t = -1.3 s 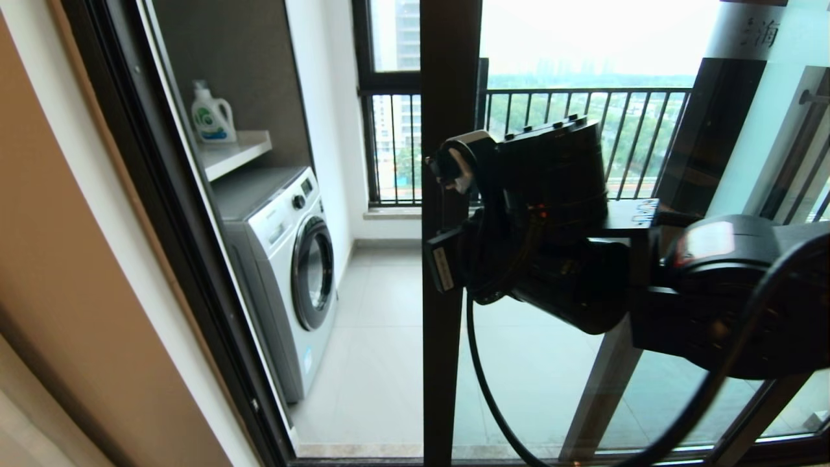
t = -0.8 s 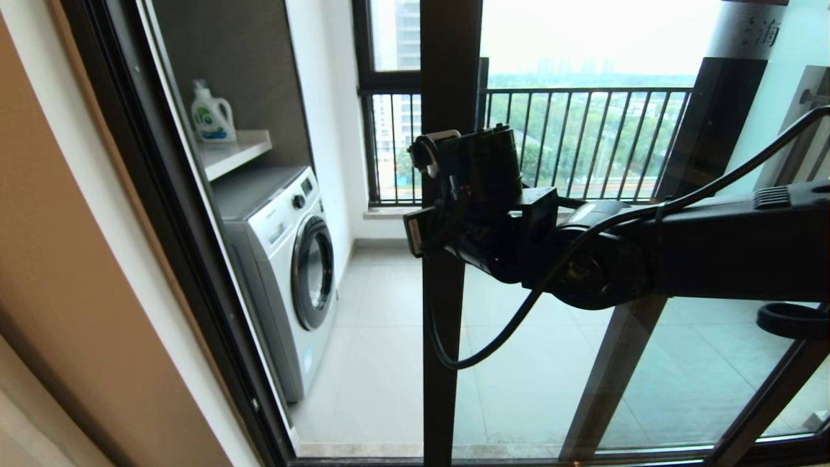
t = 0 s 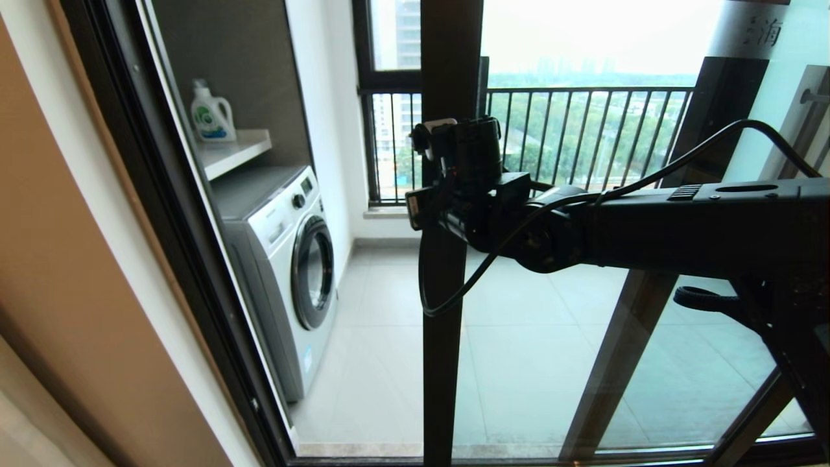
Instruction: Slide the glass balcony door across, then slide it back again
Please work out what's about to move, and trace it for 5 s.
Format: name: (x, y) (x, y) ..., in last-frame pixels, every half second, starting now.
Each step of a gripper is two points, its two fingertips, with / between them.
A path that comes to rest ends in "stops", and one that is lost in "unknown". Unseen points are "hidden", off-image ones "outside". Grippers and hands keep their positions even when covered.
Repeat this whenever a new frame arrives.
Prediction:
black-framed sliding glass door: (620, 233) (623, 233) (630, 233) (645, 235) (663, 238) (681, 242) (694, 246) (705, 249) (716, 252) (727, 256) (738, 261)
robot's right gripper: (415, 185)/(417, 185) (430, 189)/(432, 188) (446, 185)/(447, 185) (467, 188)/(469, 188) (509, 182)/(511, 182) (547, 178)/(549, 178) (572, 174)/(574, 174) (609, 174)/(611, 174) (644, 179)/(646, 178) (665, 180)/(667, 180) (662, 176)/(664, 176)

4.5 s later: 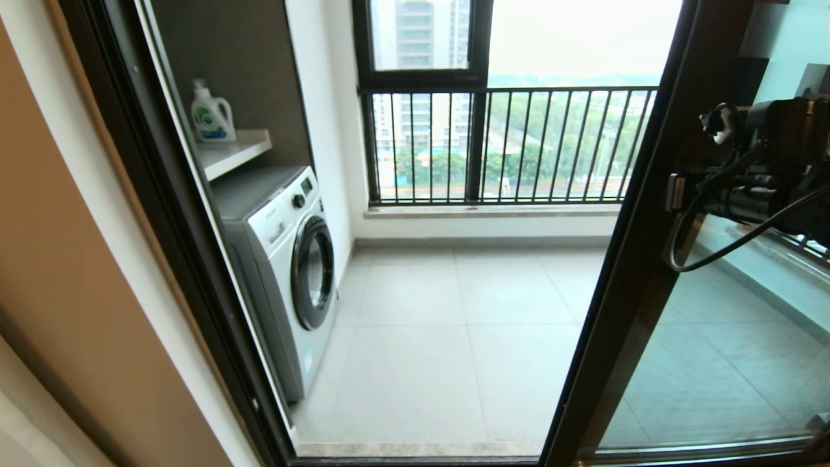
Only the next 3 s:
robot's right gripper: (664, 180)/(667, 180) (665, 176)/(667, 176) (658, 173)/(660, 173) (693, 174)/(695, 174) outside outside outside

